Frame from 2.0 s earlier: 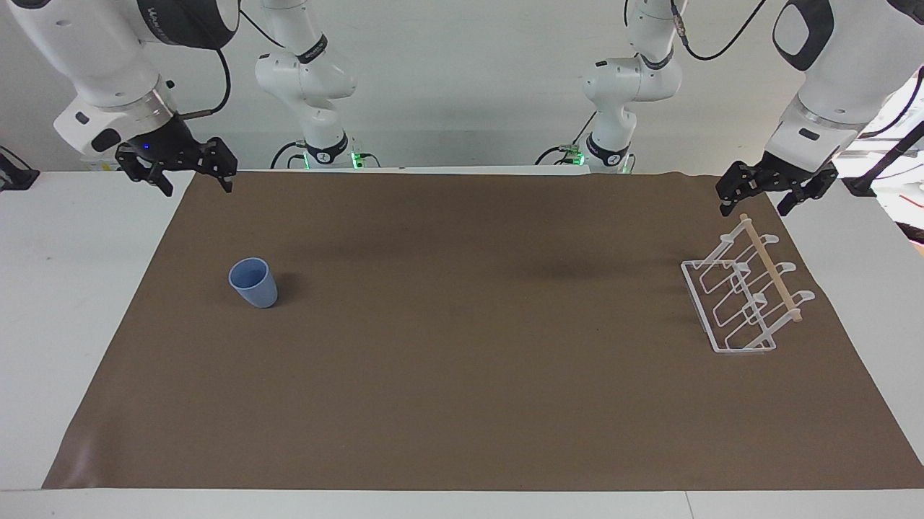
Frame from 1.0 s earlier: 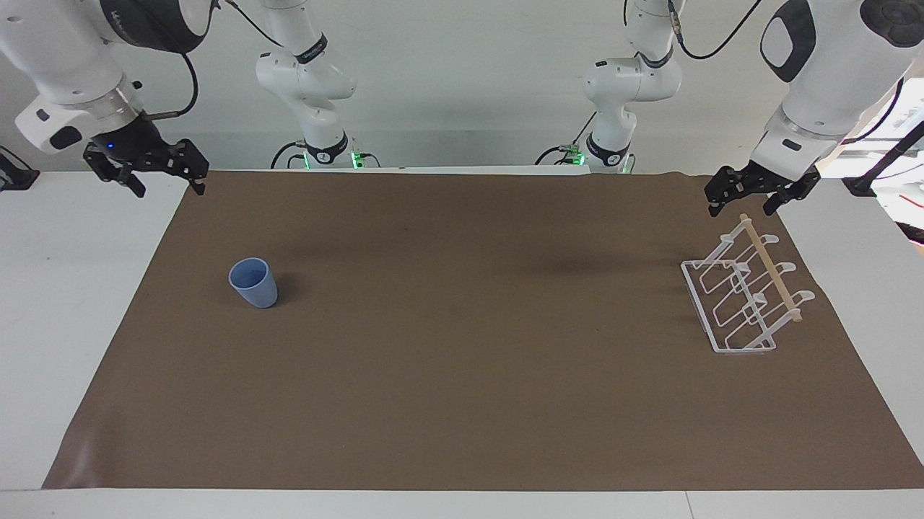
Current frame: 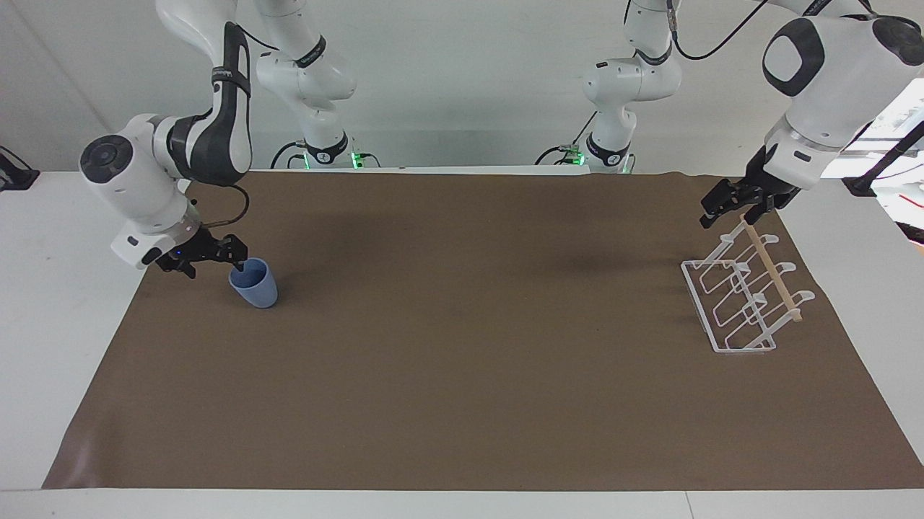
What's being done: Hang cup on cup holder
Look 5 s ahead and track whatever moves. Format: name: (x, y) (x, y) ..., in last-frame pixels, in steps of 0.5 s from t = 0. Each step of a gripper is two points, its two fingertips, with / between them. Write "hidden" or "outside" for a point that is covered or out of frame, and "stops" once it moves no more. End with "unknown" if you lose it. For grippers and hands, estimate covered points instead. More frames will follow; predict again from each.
blue cup: (253, 283) (252, 281) (252, 278) (259, 272) (305, 246) (421, 204) (490, 183) (510, 182) stops
robot's left gripper: (707, 223)/(749, 220) (704, 230)/(735, 215) (689, 236)/(700, 206) (684, 223)/(681, 185) (664, 214)/(658, 176) (635, 205)/(629, 166) (558, 194)/(551, 154) (537, 198)/(532, 159) (531, 203)/(526, 166) (530, 205)/(526, 177) (529, 205)/(526, 177)
robot's right gripper: (196, 275)/(241, 268) (212, 281)/(252, 274) (228, 285)/(244, 281) (240, 284)/(243, 283) (297, 257)/(299, 255) (418, 215)/(420, 213) (494, 194)/(495, 192) (499, 195)/(501, 193) (501, 196)/(503, 194) stops

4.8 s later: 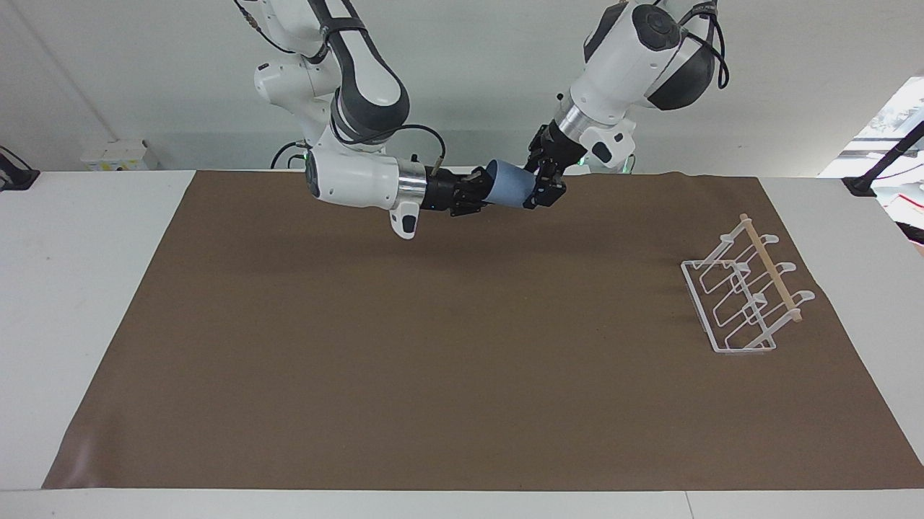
blue cup: (513, 185) (513, 185) (513, 185) (513, 185) (511, 182) (507, 179) (523, 183) (607, 202) (725, 231) (786, 263) (779, 280)
robot's left gripper: (529, 205)/(526, 177) (529, 205)/(526, 177) (529, 205)/(526, 177) (529, 205)/(526, 177) (527, 204)/(525, 177) (527, 204)/(524, 177) (535, 207)/(534, 179) (615, 215)/(617, 187) (747, 242)/(748, 208) (802, 284)/(798, 247) (795, 295)/(788, 260)
robot's right gripper: (507, 198)/(508, 197) (506, 198)/(508, 197) (506, 198)/(508, 197) (506, 198)/(508, 197) (499, 204)/(512, 192) (480, 205)/(502, 180) (378, 211)/(404, 186) (245, 223)/(286, 215) (175, 197)/(229, 199) (167, 195)/(221, 198) (162, 192)/(216, 196)

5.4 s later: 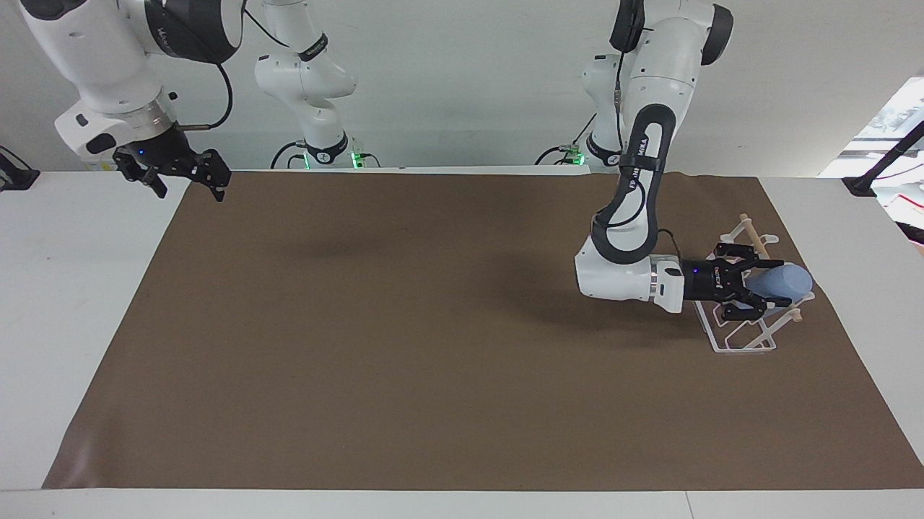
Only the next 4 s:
blue cup: (777, 285) (775, 285) (775, 285) (763, 290) (744, 308) stops
robot's left gripper: (792, 299)/(785, 265) (790, 299)/(783, 266) (793, 299)/(785, 266) (785, 298)/(777, 265) (784, 303)/(773, 261) (777, 314)/(769, 270) (760, 310)/(754, 265) (736, 300)/(761, 263) (725, 260)/(769, 245)

